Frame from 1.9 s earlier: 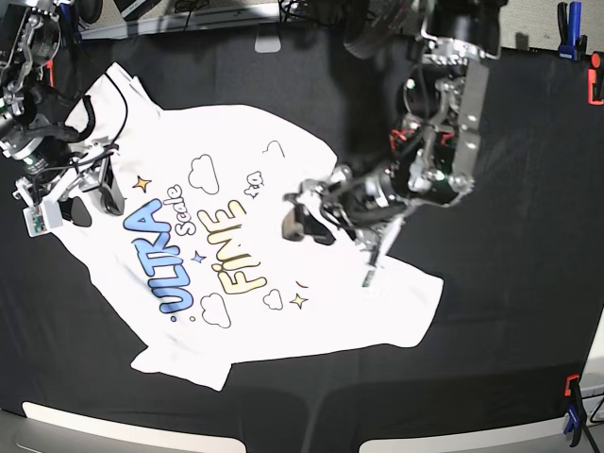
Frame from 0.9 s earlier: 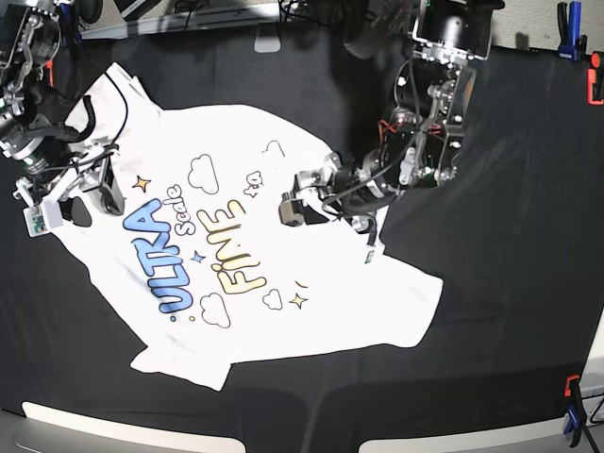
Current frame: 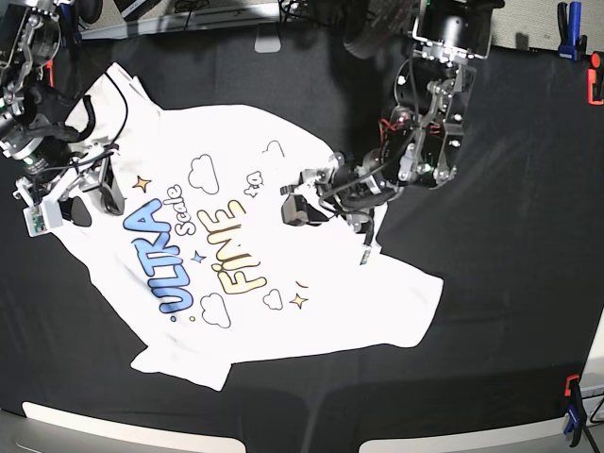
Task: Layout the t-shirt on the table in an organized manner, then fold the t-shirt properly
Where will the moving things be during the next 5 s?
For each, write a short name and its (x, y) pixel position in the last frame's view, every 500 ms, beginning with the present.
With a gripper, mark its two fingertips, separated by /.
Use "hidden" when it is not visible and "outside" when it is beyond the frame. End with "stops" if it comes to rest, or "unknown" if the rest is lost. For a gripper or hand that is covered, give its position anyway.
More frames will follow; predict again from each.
white printed t-shirt: (234, 239) (234, 239) (236, 238) (245, 232) (261, 221) (264, 214) stops
robot's left gripper: (297, 210)/(282, 208) (299, 232)/(298, 232) (336, 203)/(336, 203) (406, 185)/(405, 184) (483, 129)/(483, 129) (490, 100)/(490, 100) (524, 140)/(487, 130) (456, 272)/(419, 265) (467, 305)/(444, 316) (455, 274)/(440, 289) (423, 272)/(407, 284)

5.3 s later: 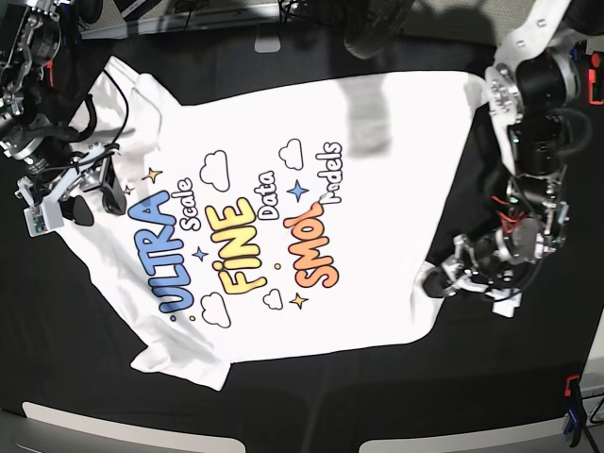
white printed t-shirt: (266, 212) (271, 215) (277, 217) (281, 218) stops
robot's left gripper: (434, 273)/(421, 283) (432, 282)/(432, 282) (498, 332)/(498, 333) (482, 346)/(481, 346) (501, 344)/(500, 344) (512, 332)/(495, 330) (486, 335)/(466, 332) (474, 228)/(454, 219) (457, 154)/(436, 143) stops
robot's right gripper: (116, 213)/(88, 222) (116, 213)/(88, 222) (116, 213)/(88, 222) (116, 213)/(88, 222) (115, 219)/(87, 228) (114, 221)/(87, 230) (116, 234)/(88, 244) (129, 155)/(98, 174) (93, 49)/(69, 75) (107, 55)/(89, 73) (130, 54)/(108, 78)

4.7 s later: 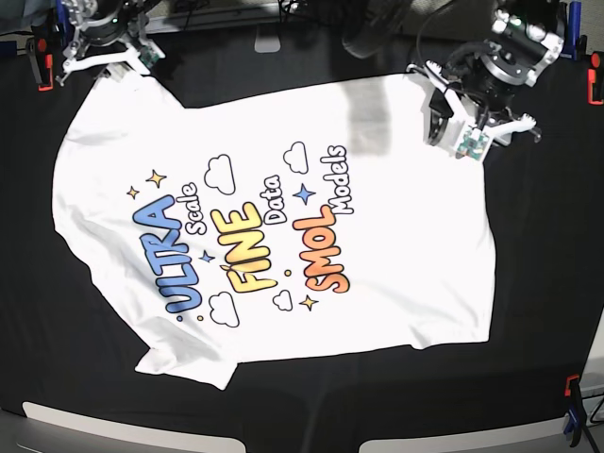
robot's left gripper: (457, 154)/(435, 143) (457, 154)/(436, 143) (457, 154)/(435, 143) (457, 154)/(435, 143) (469, 148)/(449, 135) (478, 79)/(464, 59) (483, 98)/(472, 81) (463, 80)/(453, 63) (445, 98)/(435, 81) (452, 78)/(442, 61) (460, 92)/(449, 80)
robot's right gripper: (116, 57)/(99, 75) (131, 60)/(109, 84) (116, 65)/(96, 90) (111, 69)/(94, 94) (97, 69)/(96, 70) stops

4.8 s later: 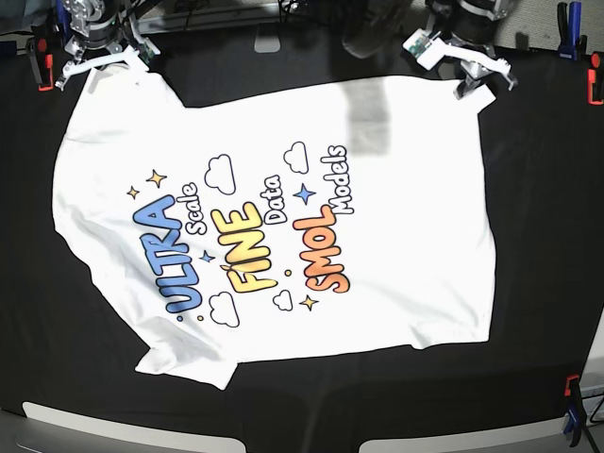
white printed t-shirt: (282, 218) (282, 213) (282, 205) (281, 192) (280, 185) (282, 190) (284, 205) (287, 220) (288, 227) (289, 231) (289, 232)
robot's left gripper: (461, 82)/(449, 67) (461, 82)/(461, 82) (477, 54)/(477, 54) (483, 43)/(483, 43) (496, 41)/(496, 41) (486, 86)/(486, 86) (468, 148)/(468, 148) (472, 162)/(472, 162) (510, 182)/(509, 181) (498, 185)/(498, 185) (499, 168)/(499, 168)
robot's right gripper: (93, 67)/(93, 68) (90, 69)/(89, 70) (77, 61)/(77, 61) (73, 33)/(72, 33) (66, 22)/(65, 23) (81, 89)/(80, 90) (93, 176)/(92, 176) (101, 220)/(100, 220) (115, 243)/(114, 244) (123, 245)/(122, 245) (134, 260)/(133, 260)

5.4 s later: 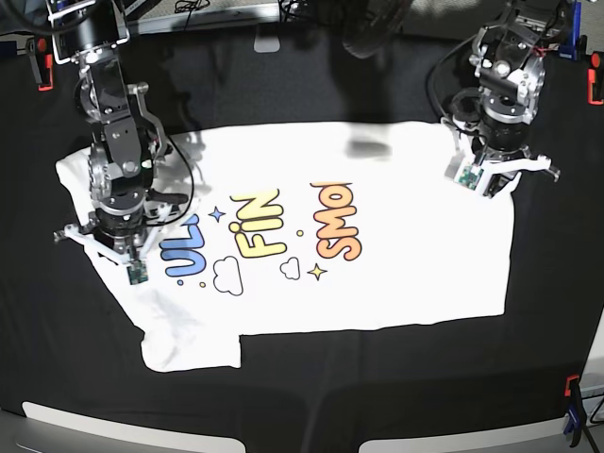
robot's left gripper: (496, 196)/(496, 195) (496, 190)/(496, 190) (494, 197)/(494, 197) (509, 194)/(487, 182) (521, 221)/(499, 209) (582, 196)/(564, 185) (501, 217)/(478, 198) (498, 143)/(483, 123) (498, 156)/(485, 137) (486, 126)/(475, 107) (512, 147)/(501, 129)
robot's right gripper: (114, 262)/(114, 262) (89, 263)/(89, 263) (104, 263)/(103, 263) (119, 263)/(88, 266) (119, 262)/(88, 264) (119, 262)/(88, 264) (141, 242)/(112, 256) (142, 237)/(112, 256) (140, 234)/(110, 252) (135, 186)/(110, 209) (135, 187)/(111, 211)

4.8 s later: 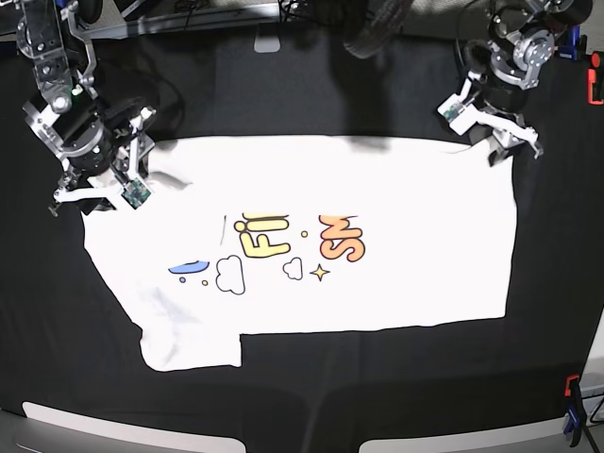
robot's left gripper: (493, 149)/(481, 131) (531, 145)/(519, 127) (581, 150)/(571, 134) (522, 139)/(505, 122) (520, 148)/(502, 131) (527, 139)/(514, 127) (522, 150)/(511, 139) (506, 128)/(505, 128) (533, 148)/(526, 135) (539, 157)/(530, 143) (520, 157)/(510, 145)

